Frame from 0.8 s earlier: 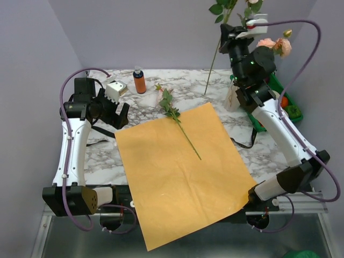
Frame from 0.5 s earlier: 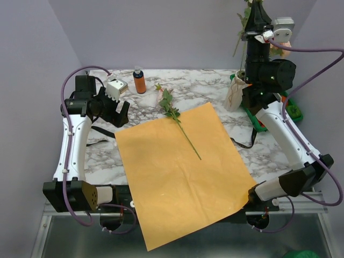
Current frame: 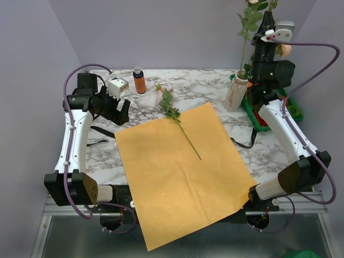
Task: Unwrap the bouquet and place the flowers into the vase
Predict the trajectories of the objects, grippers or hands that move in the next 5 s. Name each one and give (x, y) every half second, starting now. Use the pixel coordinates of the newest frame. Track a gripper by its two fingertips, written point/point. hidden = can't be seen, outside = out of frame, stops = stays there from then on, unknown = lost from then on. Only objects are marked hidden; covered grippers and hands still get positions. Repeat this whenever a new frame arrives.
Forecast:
long-stemmed peach rose: (267, 13) (266, 17) (274, 19) (271, 21) (268, 25) (264, 29) (261, 31) stops
pale pink rose stem: (174, 113) (174, 113) (174, 113) (174, 113) (174, 113) (174, 113) (174, 113) (174, 113) (174, 113) (173, 113) (172, 102)
robot's right gripper: (269, 10)/(269, 10) (267, 14)/(267, 14) (278, 12)/(278, 12) (274, 16)/(274, 16) (257, 30)/(262, 30) (246, 42)/(263, 46) (201, 83)/(218, 82) (179, 112)/(193, 107) (170, 117)/(181, 111) (168, 119)/(177, 114) (173, 117)/(173, 117)

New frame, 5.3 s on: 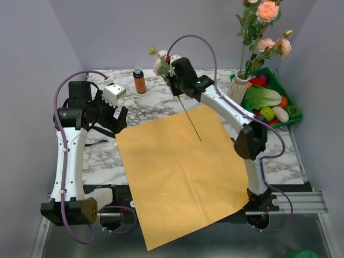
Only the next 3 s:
pale pink rose stem: (171, 84) (220, 52) (254, 31) (256, 30) (252, 49) (247, 61) (242, 63)
robot's left gripper: (111, 113)/(127, 125) (111, 113)/(127, 124) (113, 112)/(128, 122) (114, 110)/(129, 119) stops
robot's right gripper: (173, 89)/(173, 89) (256, 18)/(256, 18) (260, 26)/(260, 26) (260, 25)/(260, 25) (242, 47)/(258, 47) (244, 63)/(266, 65) (229, 101)/(247, 100)

